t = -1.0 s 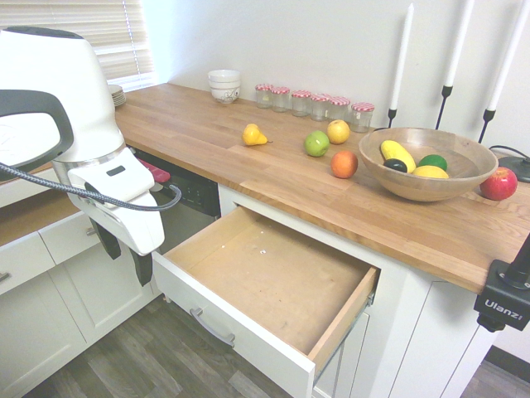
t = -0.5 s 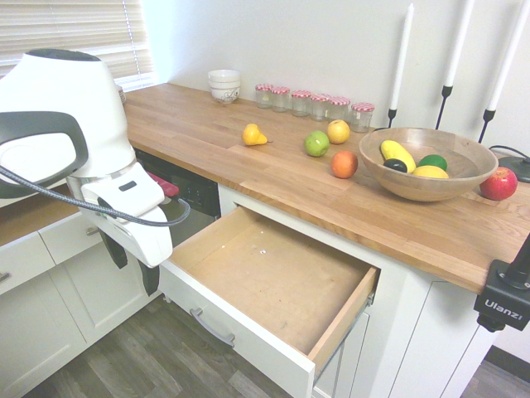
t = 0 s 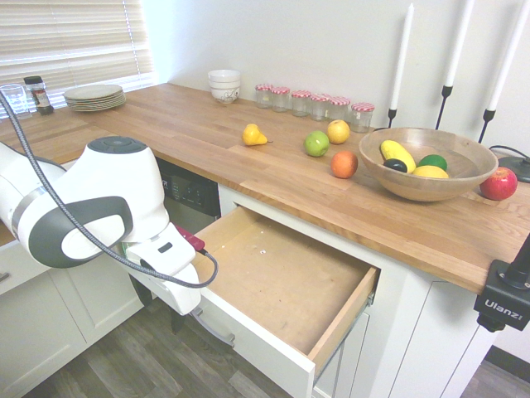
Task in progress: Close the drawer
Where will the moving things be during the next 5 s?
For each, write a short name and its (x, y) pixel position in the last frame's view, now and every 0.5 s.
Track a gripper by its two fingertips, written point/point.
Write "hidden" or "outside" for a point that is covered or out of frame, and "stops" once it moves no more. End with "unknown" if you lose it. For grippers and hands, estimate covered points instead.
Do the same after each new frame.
white wooden drawer with metal handle: (265, 289) (265, 289) (265, 289) (265, 289) (265, 289) (265, 289) (265, 289) (269, 285) (283, 272) (297, 260) (310, 250)
gripper: (178, 328)/(151, 306) (194, 354)/(167, 332) (209, 360)/(182, 340) (210, 360)/(183, 340) (209, 356)/(186, 339) (204, 352)/(193, 343) (200, 347)/(200, 347) (211, 341)/(211, 341) (232, 317)/(232, 317) (258, 295)/(258, 295) (270, 275)/(270, 275)

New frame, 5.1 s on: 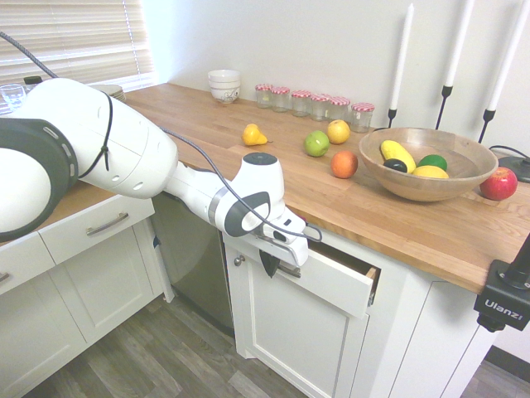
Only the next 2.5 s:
gripper: (272, 271)/(272, 271) (275, 266)/(275, 266) (273, 269)/(273, 269) (255, 279)/(255, 279) (217, 282)/(217, 282) (194, 296)/(194, 296)

